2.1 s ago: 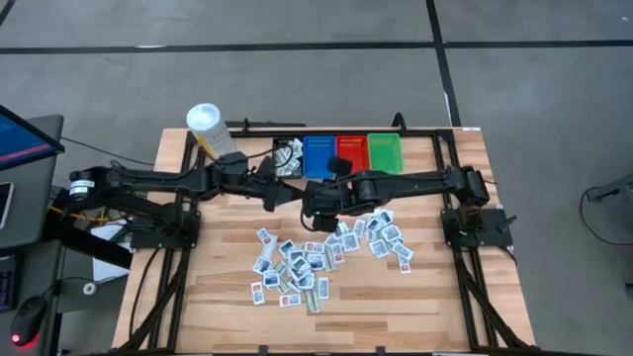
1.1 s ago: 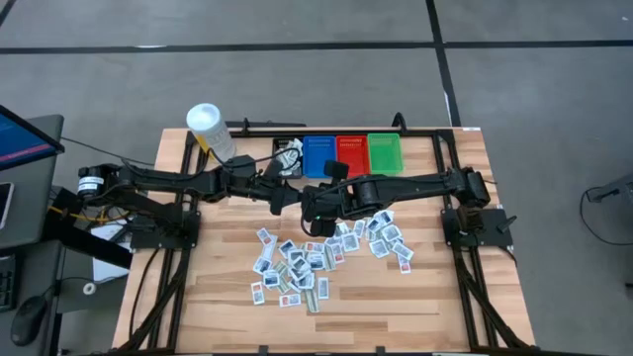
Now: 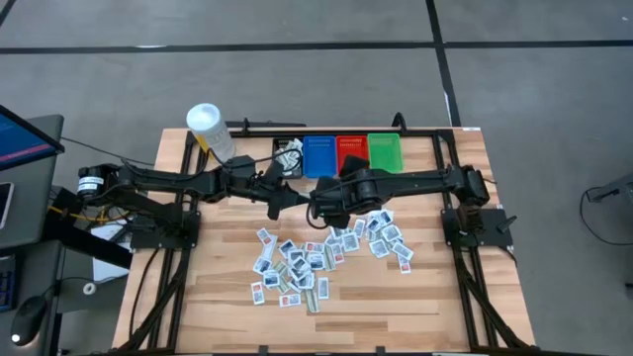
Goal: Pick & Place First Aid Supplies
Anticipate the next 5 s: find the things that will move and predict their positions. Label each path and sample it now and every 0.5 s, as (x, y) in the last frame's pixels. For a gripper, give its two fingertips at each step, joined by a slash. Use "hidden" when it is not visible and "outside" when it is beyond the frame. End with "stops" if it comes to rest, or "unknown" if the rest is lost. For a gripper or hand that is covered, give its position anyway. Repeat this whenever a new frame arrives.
wrapped bandage strip: hidden hidden (306, 175) (302, 165) (302, 165) (302, 165) (299, 162) (290, 155) (286, 154) (287, 157) (287, 167)
robot's left gripper: (308, 200)/(308, 201) (307, 197)/(307, 197) (300, 176)/(300, 177) (296, 170)/(296, 170) (296, 170)/(296, 170) (296, 170)/(296, 170) (296, 169)/(296, 169) (284, 153)/(285, 154) (287, 157)/(287, 157) (288, 164)/(288, 164) (284, 158)/(287, 162)
robot's right gripper: (337, 191)/(342, 178) (339, 192)/(345, 178) (354, 194)/(360, 177) (342, 235)/(342, 215) (373, 230)/(371, 209) (394, 208)/(394, 190) (396, 198)/(396, 184) (388, 203)/(389, 190) (378, 209)/(379, 197) stops

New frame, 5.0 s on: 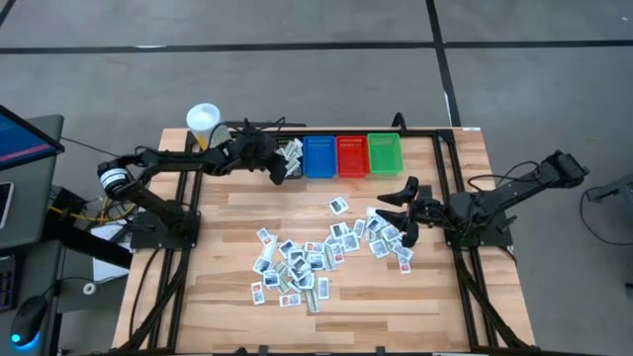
robot's left gripper: (284, 158)/(287, 162) (284, 149)/(288, 156) (282, 143)/(285, 149) (279, 136)/(281, 142) (281, 138)/(283, 144) (290, 140)/(292, 146) (296, 142)/(298, 148) (292, 135)/(294, 141) (287, 127)/(289, 132) (286, 117)/(290, 122) (296, 143)/(299, 149)

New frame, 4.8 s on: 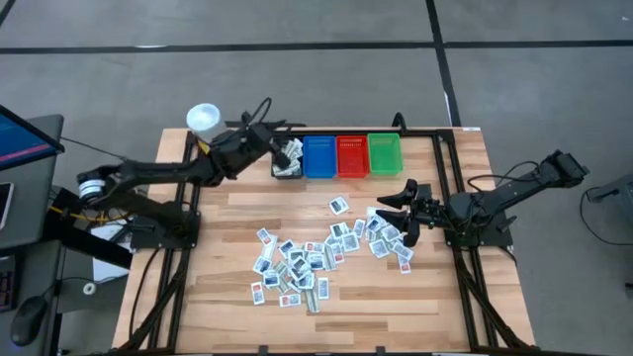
robot's left gripper: (287, 122)/(292, 128) (301, 174)/(301, 180) (295, 223)/(291, 228) (287, 236)/(282, 241) (282, 225)/(279, 231) (284, 220)/(282, 226) stops
robot's right gripper: (377, 211)/(378, 200) (374, 205)/(376, 195) (365, 225)/(365, 214) (363, 237)/(361, 223) (373, 243)/(372, 230) (387, 248)/(388, 239) (392, 249)/(394, 239) (390, 246)/(392, 237) (389, 238)/(390, 230) (389, 252)/(390, 242) (388, 249)/(390, 238)

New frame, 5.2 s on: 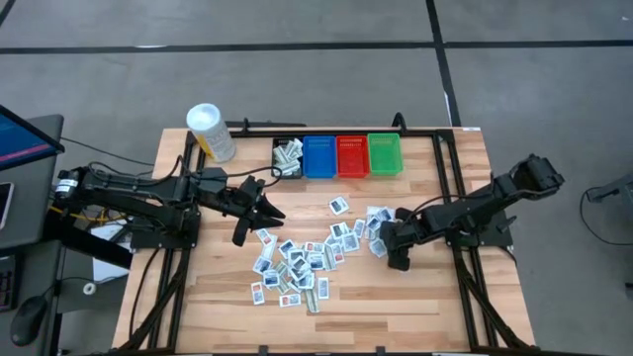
wrapped bandage strip: hidden hidden hidden hidden (366, 229) (360, 226) (352, 223) (344, 218) (337, 214) (331, 211) (332, 210)
robot's left gripper: (285, 217)/(283, 223) (285, 217)/(283, 223) (285, 217)/(283, 223) (286, 210)/(285, 216) (300, 203)/(298, 210) (316, 199)/(316, 203) (321, 192)/(322, 194) (322, 193)/(323, 193) (323, 196)/(324, 194) stops
robot's right gripper: (388, 248)/(389, 240) (389, 246)/(389, 244) (384, 245)/(384, 245) (377, 245)/(377, 245) (364, 237)/(364, 237) (358, 228)/(358, 228) (348, 222)/(348, 222) (341, 215)/(341, 215) (338, 209)/(338, 209) (328, 212)/(328, 212) (329, 212)/(329, 212)

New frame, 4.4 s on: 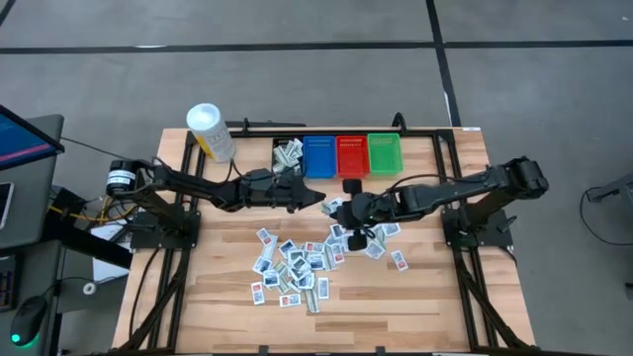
wrapped bandage strip: (331, 211) (332, 210) (333, 210) (333, 208) (333, 207) (332, 207) (323, 186) (306, 167) (286, 159) stops
blue and white wipe packet: (337, 207) (337, 206) (337, 206) (336, 204) (334, 203) (334, 206) (331, 216) (328, 222) stops
robot's left gripper: (324, 198)/(325, 196) (324, 198)/(326, 196) (324, 201)/(326, 199) (324, 206)/(326, 204) (324, 206)/(326, 205) (325, 205)/(325, 205) (322, 189)/(322, 189) (280, 155)/(280, 155) (277, 161)/(277, 161) (279, 157)/(282, 157) (280, 141)/(287, 146)
robot's right gripper: (330, 214)/(330, 214) (328, 209)/(328, 209) (330, 210)/(330, 210) (329, 211)/(329, 211) (328, 210)/(328, 210) (328, 212)/(328, 212) (341, 220)/(341, 208) (343, 223)/(343, 209) (341, 220)/(342, 207) stops

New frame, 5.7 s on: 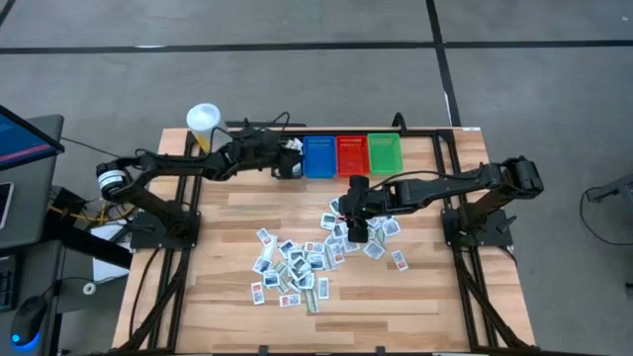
robot's left gripper: (300, 153)/(304, 157) (308, 162)/(311, 165) (308, 190)/(307, 197) (288, 243)/(281, 252) (272, 280)/(262, 290) (264, 282)/(253, 292) (268, 253)/(259, 264) stops
robot's right gripper: (338, 217)/(339, 204) (339, 217)/(340, 204) (338, 224)/(339, 211) (352, 254)/(356, 243) (368, 249)/(378, 244) (369, 248)/(380, 245) (366, 243)/(376, 241) (368, 237)/(379, 234) (370, 239)/(380, 236) (369, 243)/(374, 241) (371, 239)/(373, 238)

